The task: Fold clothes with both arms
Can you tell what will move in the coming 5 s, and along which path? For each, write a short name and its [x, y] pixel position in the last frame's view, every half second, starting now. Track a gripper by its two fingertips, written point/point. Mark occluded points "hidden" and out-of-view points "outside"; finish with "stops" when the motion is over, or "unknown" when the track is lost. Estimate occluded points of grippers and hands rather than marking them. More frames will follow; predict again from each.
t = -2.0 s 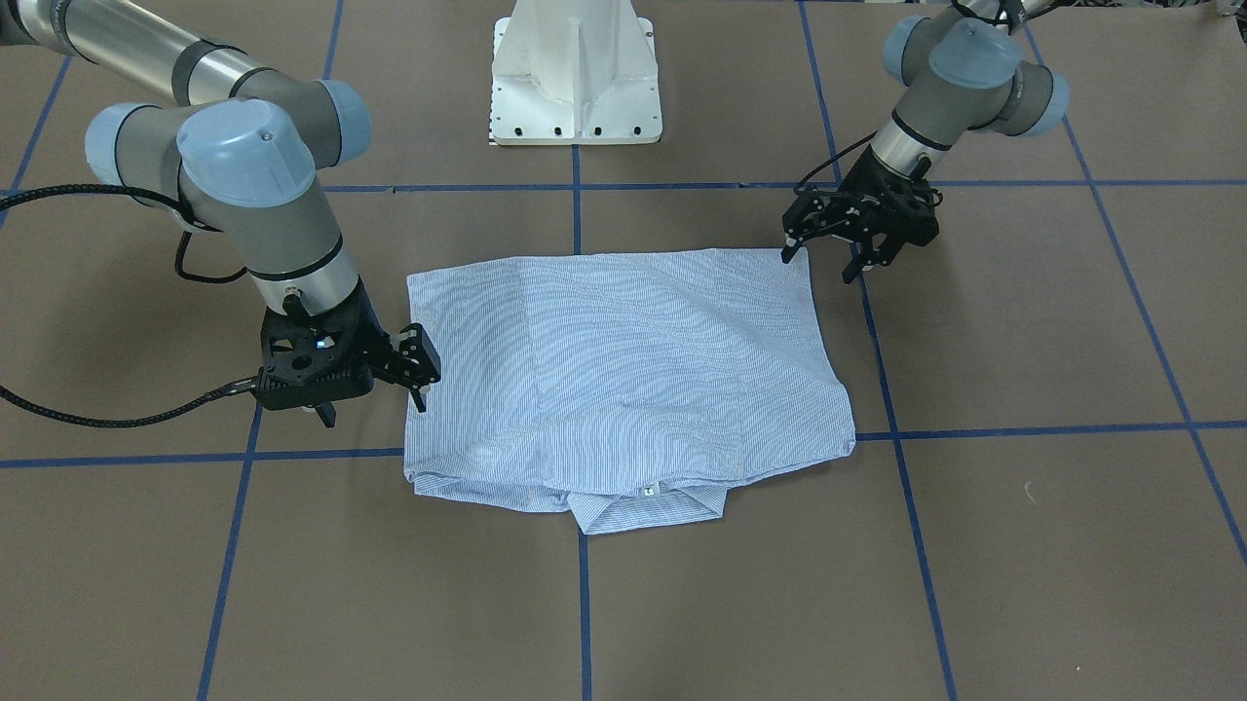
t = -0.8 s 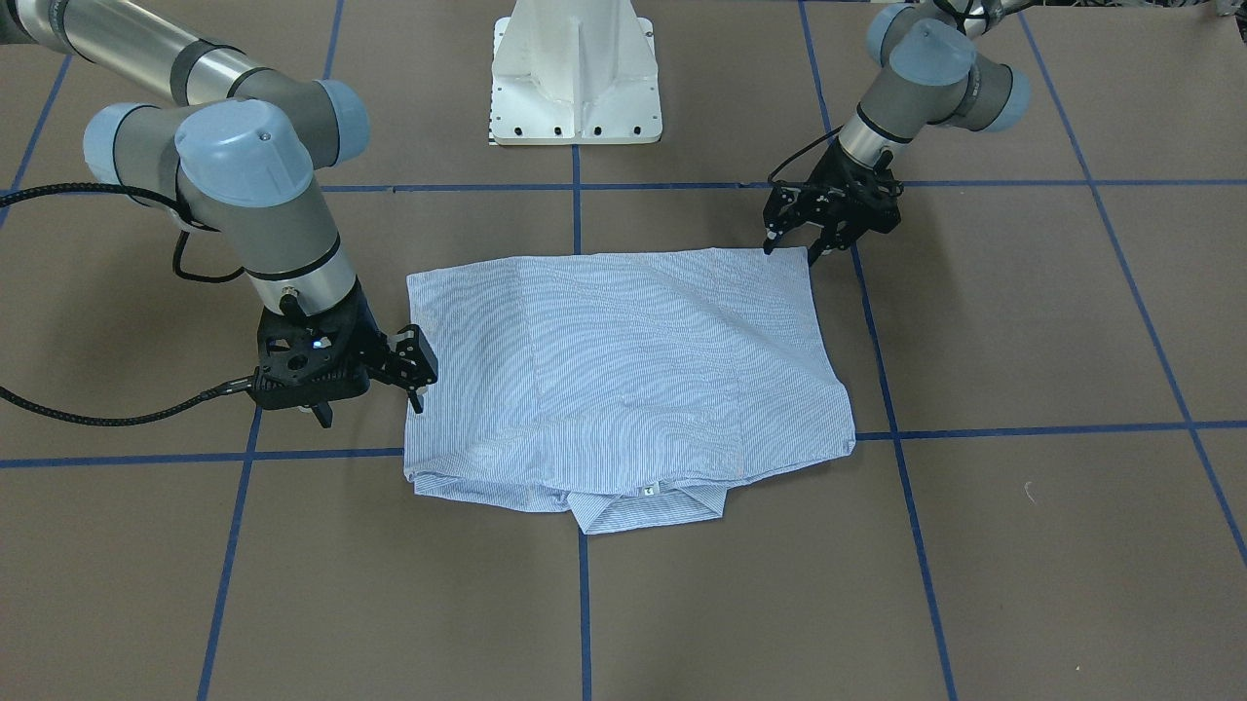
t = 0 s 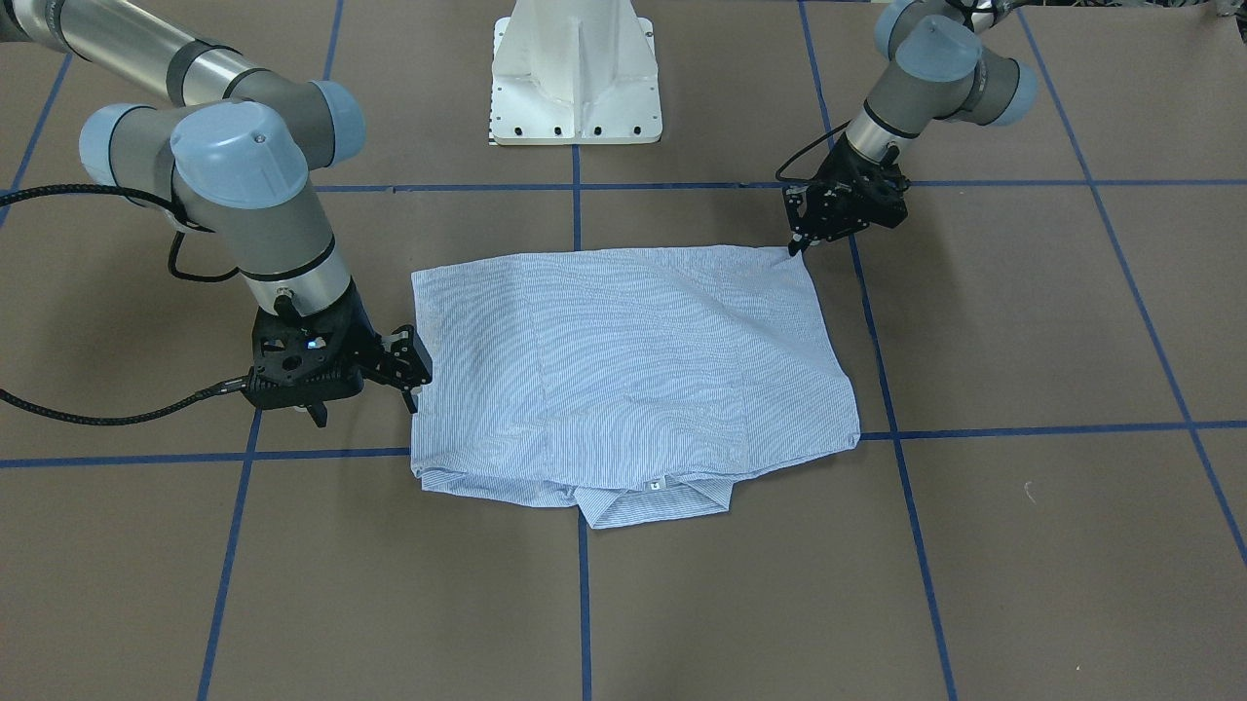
light blue striped shirt: [629, 376] [654, 413] [679, 450] [696, 482] [692, 497] stops
robot's left gripper: [792, 255]/[791, 255] [865, 310]/[864, 310] [921, 486]/[920, 486] [862, 639]/[860, 639] [855, 661]/[834, 658] [915, 529]/[832, 509] [954, 429]/[871, 407] [960, 418]/[879, 397] stops
robot's right gripper: [412, 409]/[329, 422] [412, 409]/[329, 422] [412, 409]/[329, 422] [413, 400]/[330, 414] [428, 391]/[346, 402] [522, 360]/[447, 356] [560, 305]/[501, 285] [579, 295]/[533, 274] [583, 308]/[543, 288] [584, 311]/[551, 295] [585, 307]/[556, 293]

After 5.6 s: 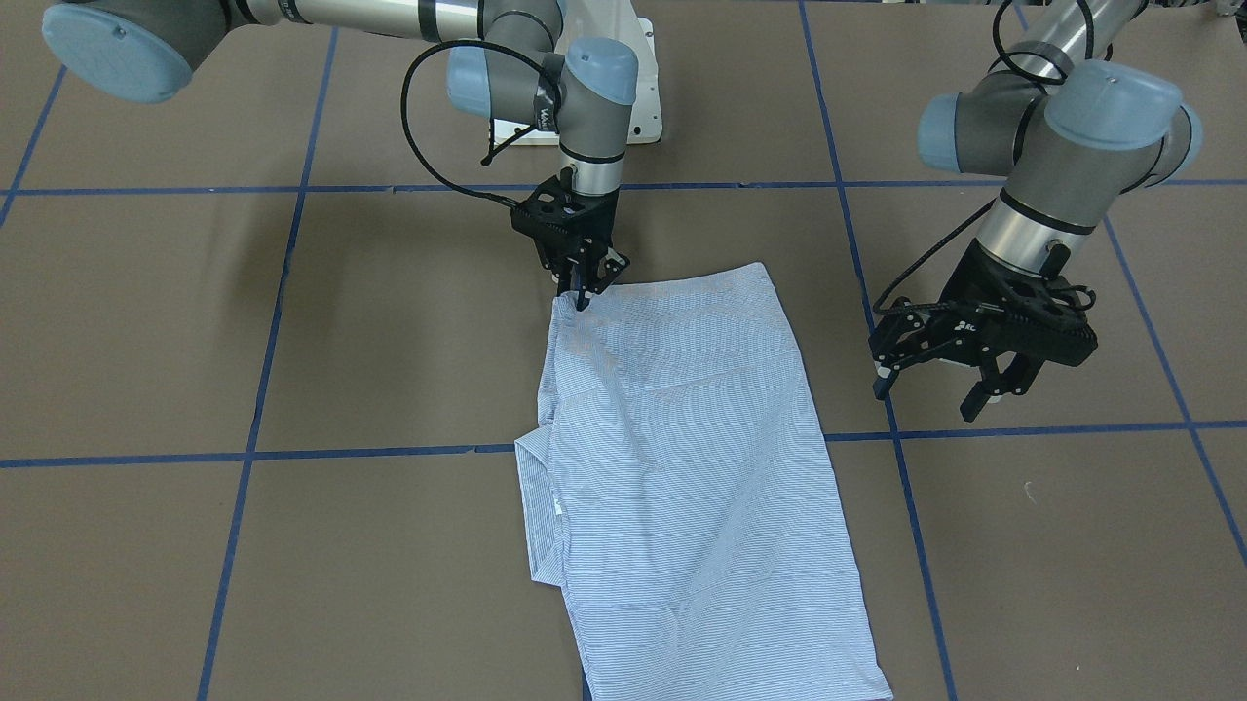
light blue striped shirt: [692, 497] [688, 493] [685, 489] [681, 486] [676, 485] [676, 485] [676, 485] [676, 483] [640, 396] [614, 305] [620, 306]
robot's left gripper: [961, 418]/[880, 397] [960, 417]/[879, 396] [890, 367]/[824, 354] [772, 301]/[721, 299] [730, 271]/[691, 273] [720, 260]/[683, 263] [712, 264]/[688, 266] [692, 254]/[692, 254] [654, 137]/[653, 137] [641, 65]/[641, 65] [684, 133]/[684, 132]
robot's right gripper: [583, 307]/[573, 302] [583, 301]/[582, 301] [565, 289]/[565, 289] [549, 287]/[548, 287] [541, 289]/[540, 288] [540, 289]/[539, 288] [540, 288]/[539, 288] [531, 288]/[530, 288] [501, 197]/[500, 197] [484, 136]/[483, 136] [517, 206]/[516, 205]

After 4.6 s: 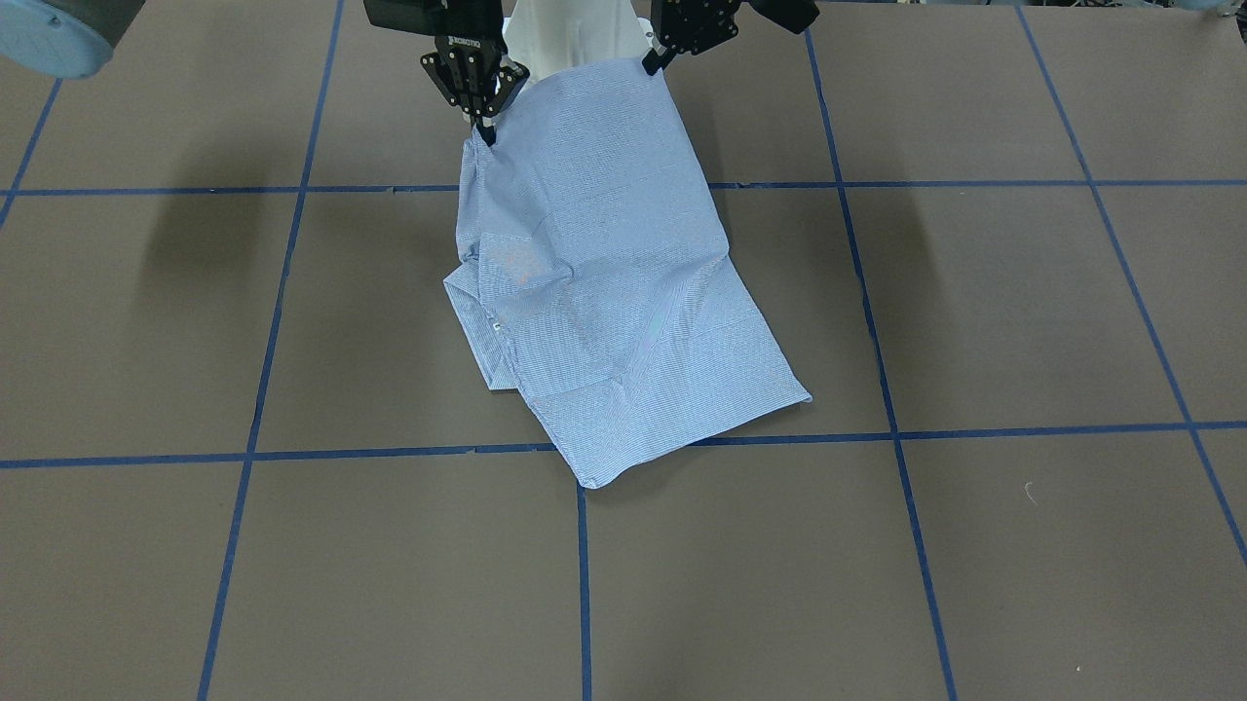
light blue striped shirt: [608, 282] [624, 314] [640, 346] [649, 362] [652, 366] [655, 370] [656, 374] stops
robot's left gripper: [649, 74]/[649, 74] [699, 155]/[698, 154] [746, 247]/[746, 247] [787, 338]/[787, 338] [800, 391]/[800, 391] [800, 412]/[799, 412] [799, 413]/[798, 413] [816, 392]/[762, 395] [864, 341]/[794, 333] [1069, 309]/[985, 292] outside/[1225, 240]
robot's right gripper: [487, 148]/[486, 148] [529, 229]/[528, 229] [575, 312]/[574, 312] [609, 398]/[609, 398] [613, 432]/[612, 432] [610, 449]/[610, 449] [605, 459]/[604, 459] [632, 465]/[613, 461] [582, 449]/[494, 438] [258, 399]/[152, 410] outside

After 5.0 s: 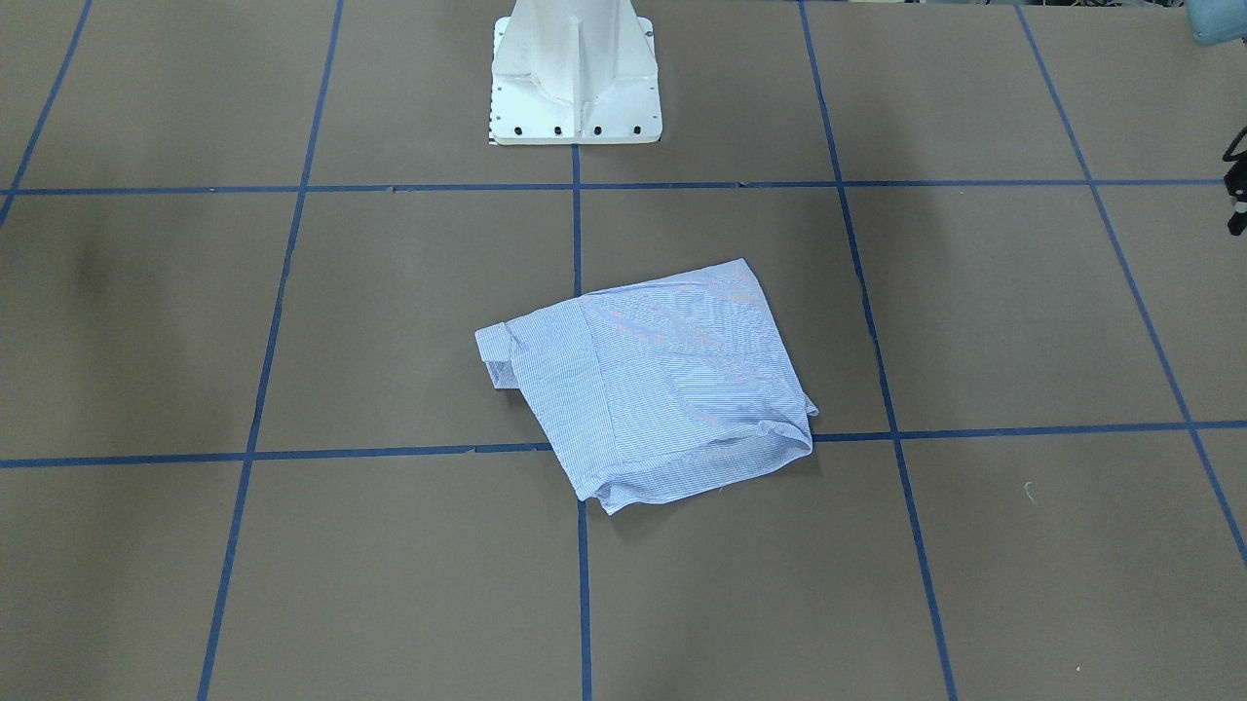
robot's left gripper: outside/[1234, 236] outside outside outside outside outside outside stops

